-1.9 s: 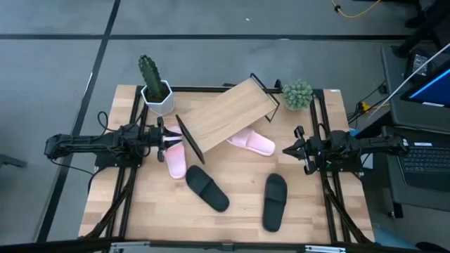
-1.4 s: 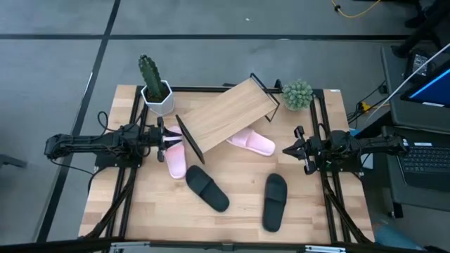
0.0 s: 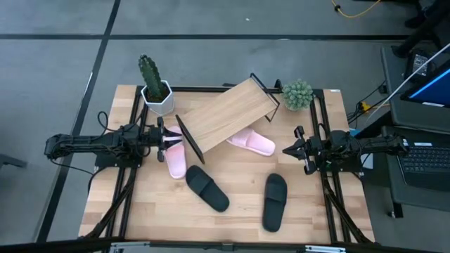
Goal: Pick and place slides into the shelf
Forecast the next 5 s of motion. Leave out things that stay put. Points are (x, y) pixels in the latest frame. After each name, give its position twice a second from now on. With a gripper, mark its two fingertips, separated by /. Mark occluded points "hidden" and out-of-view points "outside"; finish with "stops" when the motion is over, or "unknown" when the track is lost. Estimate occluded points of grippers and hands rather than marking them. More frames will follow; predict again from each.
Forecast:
robot's left gripper: (183, 136)/(183, 141) (183, 136)/(183, 141) (183, 136)/(183, 141) (182, 135)/(183, 139) (183, 140)/(182, 143) (182, 145)/(182, 146) (180, 146)/(180, 146) (181, 142)/(181, 142) (182, 144)/(182, 144) (183, 148)/(183, 148) (183, 158)/(183, 158)
robot's right gripper: (283, 152)/(283, 151) (283, 152)/(283, 151) (283, 152)/(283, 151) (283, 152)/(283, 151) (283, 152)/(283, 151) (283, 152)/(283, 151) (285, 149)/(285, 149) (284, 146)/(284, 146) (272, 144)/(272, 144) (264, 147)/(264, 146) (263, 149)/(262, 149)

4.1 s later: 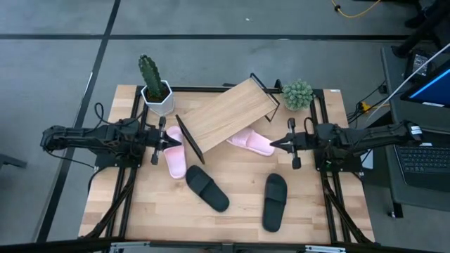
robot's left gripper: (182, 145)/(182, 145) (183, 151)/(183, 151) (183, 159)/(183, 159) stops
robot's right gripper: (270, 144)/(270, 144) (264, 146)/(264, 146) (262, 150)/(262, 150) (260, 148)/(260, 148) (258, 147)/(258, 147) (254, 148)/(254, 148) (255, 145)/(255, 144) (253, 146)/(252, 142) (251, 145)/(250, 140) (248, 142)/(248, 137) (246, 140)/(246, 136)

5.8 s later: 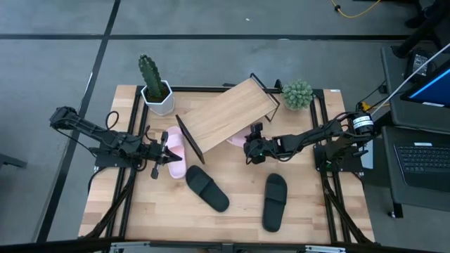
pink slide: (250, 141) (250, 141) (250, 142) (250, 148) (255, 151) (262, 155) (265, 148) (262, 128) (258, 109) (255, 98) (252, 99)
robot's right gripper: (246, 139)/(246, 137) (246, 138)/(246, 138) (245, 137)/(245, 137) (247, 140)/(247, 140) (254, 143)/(254, 142) (260, 147)/(260, 147) (266, 143)/(266, 143) (264, 122)/(264, 121) (259, 102)/(259, 102) (256, 92)/(256, 91) (253, 92)/(253, 92)

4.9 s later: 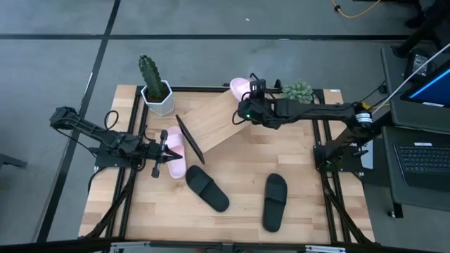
robot's right gripper: (252, 93)/(252, 93) (253, 91)/(253, 91) (253, 88)/(252, 88) (253, 85)/(253, 85) (252, 85)/(252, 85) (252, 86)/(252, 85) (252, 87)/(251, 85) (252, 88)/(251, 84) (253, 90)/(251, 82) (252, 95)/(251, 88) (256, 100)/(257, 100)

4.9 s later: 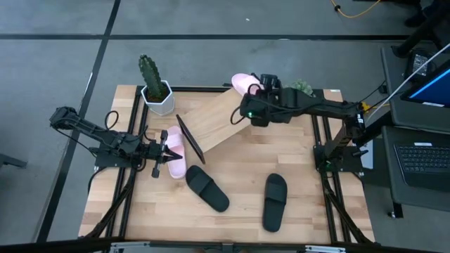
robot's left gripper: (183, 158)/(183, 158) (183, 158)/(183, 158) (180, 166)/(180, 166) (183, 157)/(183, 157) (183, 160)/(183, 160) (178, 167)/(178, 167) (174, 160)/(174, 160) (174, 158)/(174, 158) (174, 156)/(175, 158) (169, 153)/(171, 157) (171, 149)/(172, 153)
robot's right gripper: (256, 95)/(257, 95) (257, 127)/(257, 127) (252, 149)/(252, 149) (254, 157)/(254, 157) stops

